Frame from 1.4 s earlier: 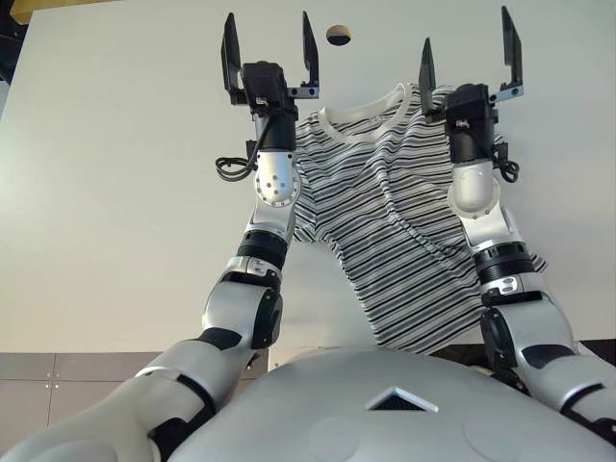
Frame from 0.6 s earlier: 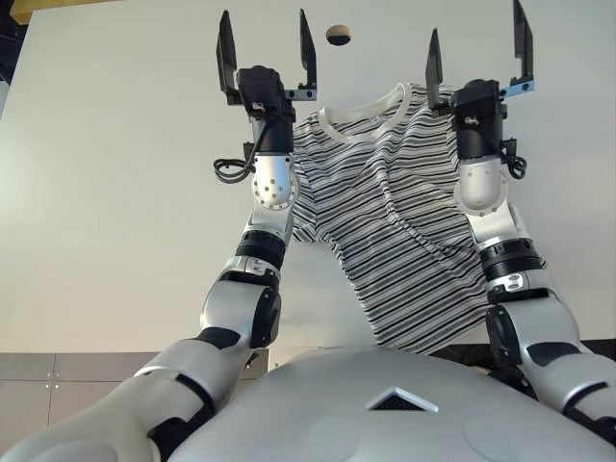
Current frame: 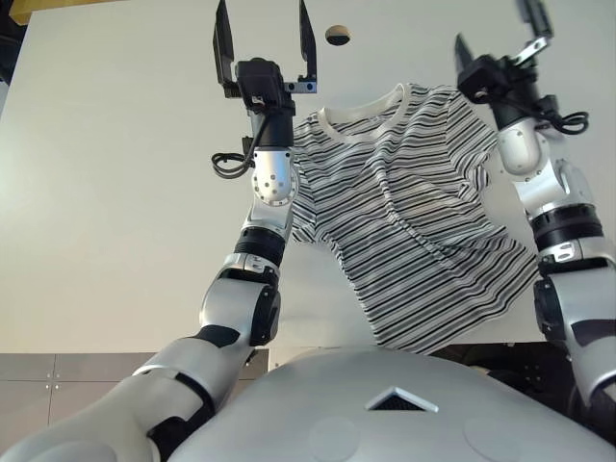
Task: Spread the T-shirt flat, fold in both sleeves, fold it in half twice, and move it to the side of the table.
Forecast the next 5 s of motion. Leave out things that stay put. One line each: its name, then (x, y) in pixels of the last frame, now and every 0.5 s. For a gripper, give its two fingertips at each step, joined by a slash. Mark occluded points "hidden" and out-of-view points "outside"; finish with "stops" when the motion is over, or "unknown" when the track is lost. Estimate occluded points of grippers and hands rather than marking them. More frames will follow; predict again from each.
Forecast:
black-and-white striped T-shirt: (410, 214) (421, 211) (431, 208) (414, 199) (353, 181) (357, 199) (354, 214) stops
left gripper: (223, 0)/(301, 0) (277, 49)/(321, 67) (331, 98)/(340, 133) (331, 91)/(333, 137) (252, 0)/(287, 47) (125, 0)/(190, 38) (170, 53)/(202, 105) (209, 94)/(218, 145) (233, 126)/(229, 167) (234, 139)/(230, 158) (238, 141)/(237, 148)
right gripper: (458, 34)/(521, 0) (468, 21)/(550, 0) (477, 8)/(579, 0) (444, 66)/(525, 52) (346, 231)/(346, 182) (343, 267)/(329, 231) (325, 218)/(344, 149) (343, 173)/(378, 96) (354, 147)/(399, 68) (354, 152)/(397, 76) (358, 155)/(400, 82)

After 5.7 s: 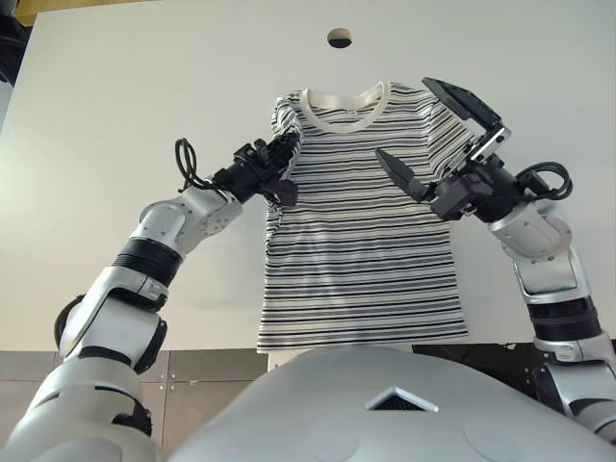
left gripper: (297, 134)/(298, 140) (303, 75)/(311, 102) (180, 0)/(240, 0) (199, 0)/(253, 5) (210, 0)/(259, 12) (217, 0)/(263, 16) (222, 0)/(267, 20) (223, 11)/(263, 36) (225, 40)/(255, 73) (237, 211)/(244, 242) (269, 302)/(260, 331)
right gripper: (375, 148)/(423, 79) (420, 113)/(475, 47) (503, 135)/(527, 83) (480, 140)/(494, 89) (470, 144)/(475, 111) (470, 139)/(471, 128) (465, 128)/(465, 121) (438, 121)/(441, 108) (403, 126)/(414, 100) (472, 238)/(482, 205) (467, 307)/(453, 280)

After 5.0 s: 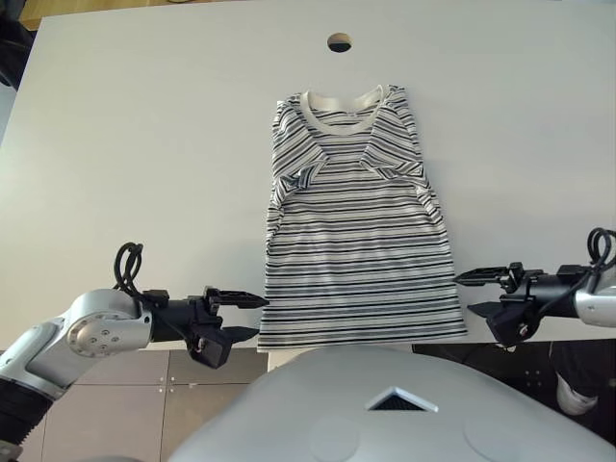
black-and-white striped T-shirt: (358, 221) (358, 221) (357, 196) (357, 171) (356, 145) (353, 149) (353, 152) (342, 170) (322, 199) (320, 202) (346, 201)
left gripper: (269, 302)/(260, 331) (298, 317)/(287, 344) (287, 243)/(280, 262) (275, 168)/(273, 181) (264, 94)/(267, 100) (259, 77)/(268, 93) (201, 48)/(230, 71) (163, 34)/(202, 58) (153, 34)/(195, 56) (171, 28)/(212, 52) (181, 25)/(218, 52)
right gripper: (467, 307)/(453, 280) (449, 323)/(433, 297) (450, 248)/(441, 228) (451, 173)/(449, 158) (452, 97)/(456, 89) (421, 86)/(434, 67) (426, 142)/(434, 113) (397, 200)/(395, 170) (336, 227)/(326, 197) (334, 155)/(328, 124) (372, 167)/(380, 139)

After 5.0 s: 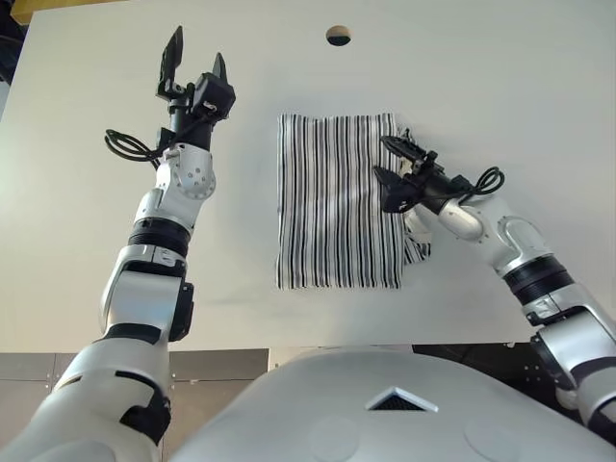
black-and-white striped T-shirt: (346, 201) (346, 201) (346, 201) (347, 201) (348, 201) (349, 201) (351, 192) (353, 177) (355, 168) hidden hidden
left gripper: (181, 25)/(218, 52) (245, 179)/(259, 212) (285, 241)/(282, 276) (298, 243)/(293, 273) (301, 258)/(296, 269) (303, 253)/(299, 258) (290, 205)/(290, 211) (294, 156)/(299, 167) (265, 107)/(278, 124) (251, 75)/(272, 90) (264, 55)/(292, 62)
right gripper: (372, 167)/(380, 139) (424, 192)/(440, 156) (418, 267)/(409, 236) (404, 262)/(395, 233) (406, 254)/(399, 240) (405, 256)/(400, 248) (412, 222)/(412, 214) (411, 166)/(416, 154) (387, 111)/(408, 88) outside outside

